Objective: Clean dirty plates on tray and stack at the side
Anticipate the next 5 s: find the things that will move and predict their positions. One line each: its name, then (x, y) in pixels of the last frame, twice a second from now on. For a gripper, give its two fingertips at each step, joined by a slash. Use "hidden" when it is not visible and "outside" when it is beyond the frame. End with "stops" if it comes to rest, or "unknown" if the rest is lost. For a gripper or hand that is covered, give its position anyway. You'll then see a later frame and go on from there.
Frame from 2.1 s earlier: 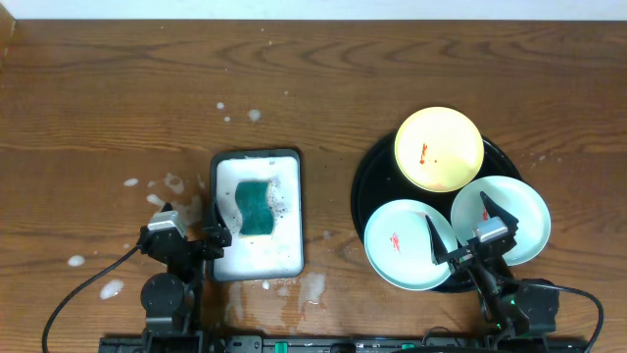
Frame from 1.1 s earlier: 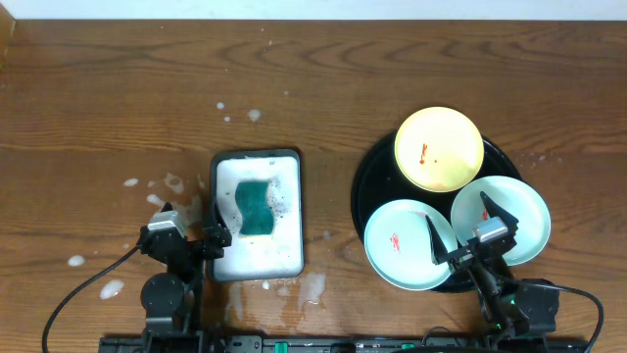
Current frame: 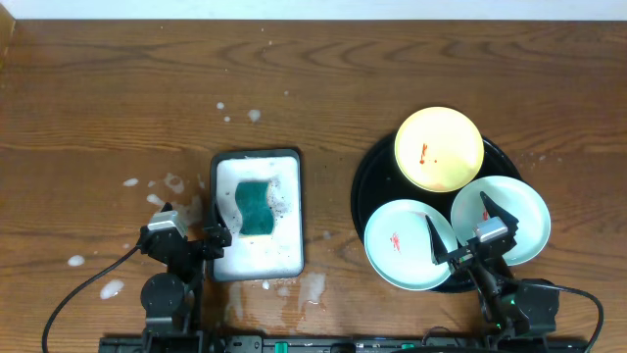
green sponge: (255, 208) (255, 208) (255, 208) (255, 208) (255, 208) (255, 208) (255, 208) (255, 209) (252, 207) (250, 202) (267, 196)
left gripper: (168, 203)/(216, 203) (168, 203)/(216, 203) (168, 203)/(216, 203) (168, 203)/(216, 203) (175, 201)/(219, 197) (188, 203)/(231, 197) (202, 206)/(245, 198) (232, 209)/(263, 203) (238, 205)/(258, 202) (238, 200)/(256, 198) (255, 195)/(274, 196)
right gripper: (426, 216)/(481, 192) (426, 216)/(481, 192) (426, 216)/(481, 192) (426, 216)/(481, 192) (424, 216)/(479, 189) (420, 201)/(459, 186) (417, 183)/(435, 183) (422, 203)/(431, 209) (428, 229)/(437, 233) (435, 234)/(445, 237) (432, 218)/(441, 223)

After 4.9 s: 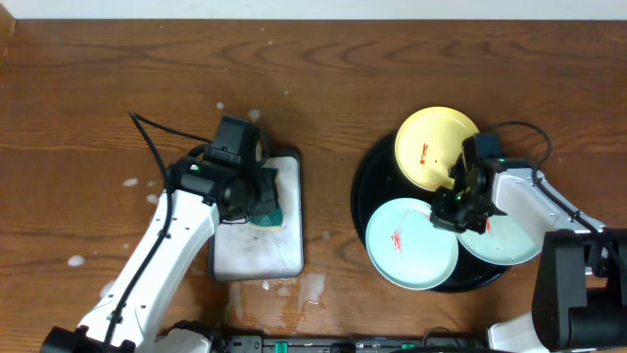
green sponge: (263, 197) (287, 194) (289, 195) (326, 183) (376, 193) (395, 205) (370, 204) (370, 209) (370, 215) (362, 209) (362, 205)
light green plate: (411, 244) (404, 226) (395, 220) (405, 210) (402, 212) (398, 212) (390, 212) (390, 214) (389, 215) (386, 213) (384, 210)
light green plate: (501, 221) (503, 219) (503, 223) (503, 225) (506, 222) (506, 223) (495, 228) (495, 226) (495, 223) (489, 231) (486, 235)
yellow plate: (439, 149) (440, 149) (443, 149) (459, 143) (459, 142) (460, 142) (455, 145) (451, 145) (447, 144) (451, 148) (453, 150)
round black tray: (440, 209) (440, 209) (440, 209) (440, 209) (440, 209) (440, 209) (432, 211) (431, 211) (431, 212) (427, 213) (424, 214)
left gripper: (251, 196)/(269, 196) (273, 192)/(292, 194) (275, 193)/(294, 195) (312, 181)/(331, 185) (362, 190)/(380, 195) (384, 200)/(401, 205) (364, 200)/(382, 206) (363, 205)/(381, 209) (361, 210)/(381, 213) (354, 206)/(374, 208) (353, 202)/(373, 206)
right gripper: (432, 218)/(441, 223) (432, 220)/(441, 224) (430, 227)/(438, 230) (437, 217)/(444, 220) (432, 213)/(440, 216) (427, 213)/(435, 216) (422, 214)/(430, 217) stops

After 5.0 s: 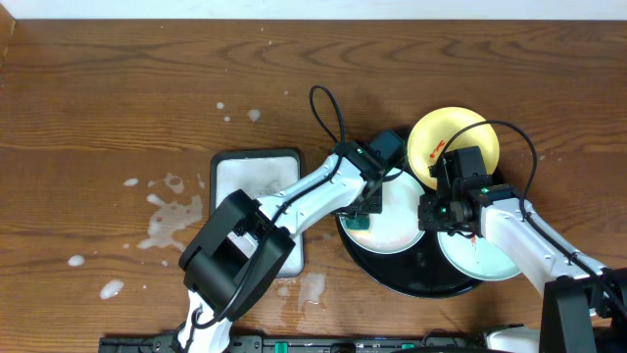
green sponge: (362, 205) (379, 203) (370, 203) (333, 186) (299, 204) (265, 222) stops
light green plate: (384, 210) (384, 212) (383, 216) (380, 213) (389, 209) (398, 205) (414, 196) (460, 208) (438, 228) (433, 232) (434, 225)
left gripper: (353, 202)/(373, 206) (370, 200)/(390, 204) (362, 200)/(381, 203) (324, 183)/(345, 186) (280, 187)/(310, 186) (235, 192)/(274, 186) stops
right gripper: (418, 215)/(426, 218) (420, 215)/(428, 218) (419, 214)/(427, 217) (417, 211)/(424, 214) (425, 208)/(432, 211) (434, 206)/(441, 209) (438, 200)/(446, 203) (460, 201)/(466, 207) (485, 197)/(492, 204) (473, 211)/(484, 215) (470, 222)/(479, 224)

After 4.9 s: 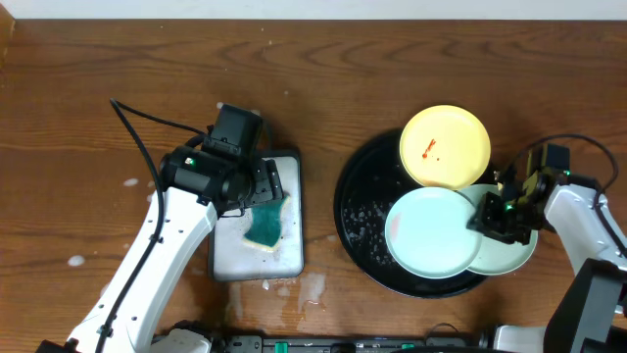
light green plate: (433, 232) (438, 197) (423, 201) (414, 198) (406, 196) (405, 195) (468, 179) (532, 162) (568, 161) (562, 180) (561, 180)
right gripper: (468, 225)/(477, 227) (478, 211)/(486, 214) (445, 218)/(454, 220) (435, 216)/(443, 220) (427, 215)/(434, 219) (426, 214)/(433, 219) (489, 204)/(496, 209) (552, 194)/(558, 199) (585, 190)/(591, 195) (566, 200)/(574, 206) (526, 229)/(536, 235)

